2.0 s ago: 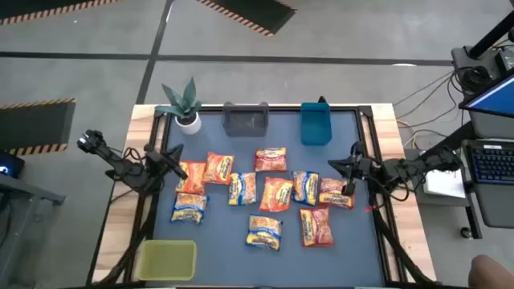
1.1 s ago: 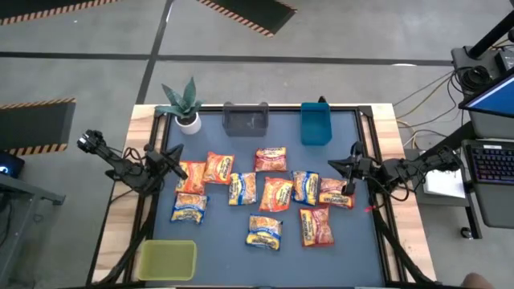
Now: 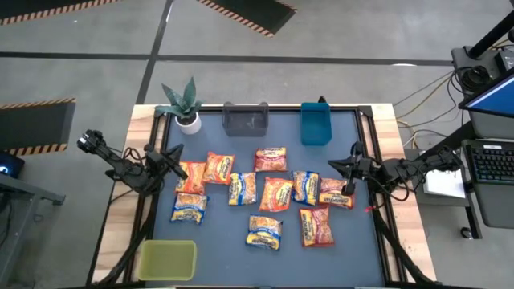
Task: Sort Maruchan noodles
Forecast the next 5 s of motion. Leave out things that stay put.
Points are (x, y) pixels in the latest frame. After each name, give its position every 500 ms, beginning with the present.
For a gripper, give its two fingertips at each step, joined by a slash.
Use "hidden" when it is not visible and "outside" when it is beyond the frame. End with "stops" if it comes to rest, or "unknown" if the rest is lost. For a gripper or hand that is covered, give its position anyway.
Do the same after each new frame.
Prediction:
robot's left gripper: (183, 145)/(183, 145) (183, 145)/(183, 145) (183, 145)/(183, 145) (183, 145)/(183, 145) (183, 145)/(183, 145) (183, 145)/(183, 145) (185, 146)/(185, 146) (186, 146)/(186, 146) (188, 148)/(188, 148) (197, 152)/(197, 152) (218, 170)/(218, 170)
robot's right gripper: (328, 164)/(328, 164) (328, 164)/(328, 164) (328, 164)/(328, 164) (328, 164)/(328, 164) (328, 164)/(328, 164) (328, 164)/(328, 164) (332, 158)/(332, 158) (339, 150)/(339, 150) (354, 137)/(354, 137) (369, 126)/(369, 126) (361, 130)/(361, 130)

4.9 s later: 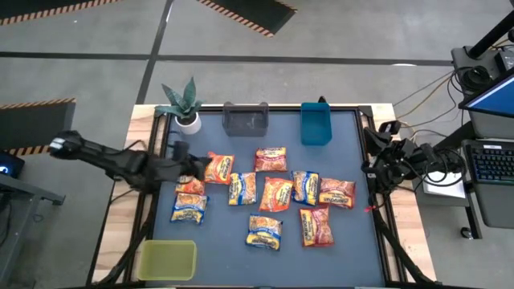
blue Maruchan noodle packet: (243, 189) (243, 189) (243, 189) (243, 189) (243, 189) (247, 188) (246, 189) (248, 177) (246, 184) (208, 208) (184, 241)
robot's left gripper: (214, 161)/(214, 161) (227, 184)/(227, 184) (229, 188)/(233, 189) (228, 189)/(239, 192) (232, 189)/(242, 193) (237, 189)/(243, 191) (239, 191)/(239, 191) (241, 178)/(241, 178) (246, 176)/(246, 176) (197, 207)/(197, 207) (177, 239)/(177, 239)

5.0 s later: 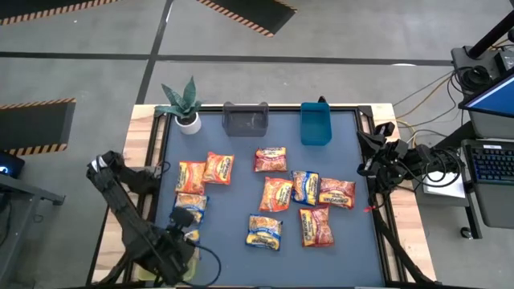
blue Maruchan noodle packet: (184, 241) (170, 251) (172, 249) (173, 252) (174, 258) (174, 259) (174, 259) (174, 259) (173, 259) (168, 260) (166, 260)
robot's left gripper: (177, 239)/(177, 239) (160, 251)/(160, 251) (163, 249)/(163, 249) (166, 248)/(166, 250) (177, 243)/(176, 251) (179, 251)/(179, 253) (174, 259)/(175, 260) (177, 259)/(178, 259) (176, 255)/(179, 256) (156, 259)/(156, 259) (206, 248)/(206, 248)

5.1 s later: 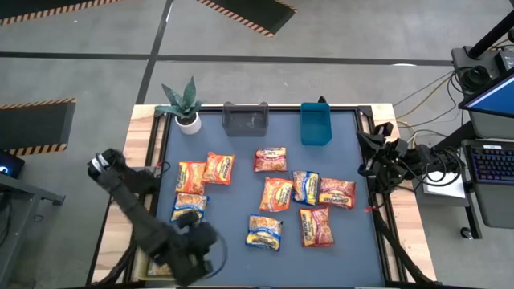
dark red Maruchan noodle packet: (271, 160) (271, 160) (271, 160) (271, 160) (271, 160) (271, 160) (271, 160) (271, 159) (267, 156) (263, 152) (260, 151)
robot's left gripper: (215, 241)/(215, 241) (225, 209)/(225, 209) (254, 170)/(254, 170) (258, 158)/(259, 158) (251, 154)/(259, 156) (258, 156)/(267, 158) (261, 157)/(265, 158) (264, 159)/(264, 159) (267, 150)/(267, 150) stops

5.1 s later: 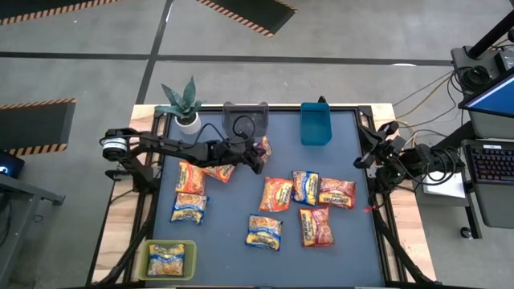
dark red Maruchan noodle packet: (259, 151) (252, 149) (251, 149) (252, 149) (253, 149) (255, 149) (256, 149) (255, 150) (256, 152) (259, 157) (263, 162)
robot's left gripper: (265, 151)/(266, 151) (255, 151)/(259, 155) (233, 148)/(244, 154) (234, 139)/(246, 146) (236, 139)/(247, 146) (240, 142)/(250, 148) (242, 145)/(249, 149) (245, 147)/(247, 149) (247, 149)/(247, 149) (255, 150)/(255, 150) (261, 155)/(261, 155)

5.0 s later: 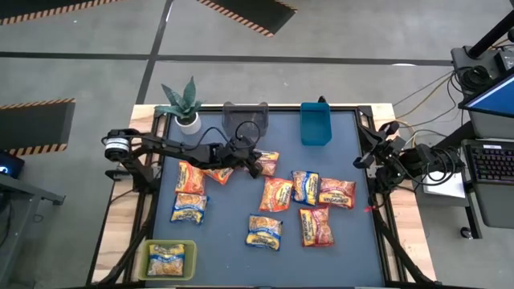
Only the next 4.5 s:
dark red Maruchan noodle packet: (263, 162) (263, 162) (263, 162) (264, 162) (266, 161) (267, 161) (267, 160) (267, 161) (264, 158) (245, 132)
robot's left gripper: (261, 155)/(261, 155) (257, 156)/(261, 162) (243, 149)/(258, 157) (249, 152)/(263, 159) (253, 154)/(263, 159) (255, 156)/(261, 159) (257, 156)/(259, 157) (259, 157)/(259, 157) (262, 153)/(262, 153) (241, 126)/(241, 126)

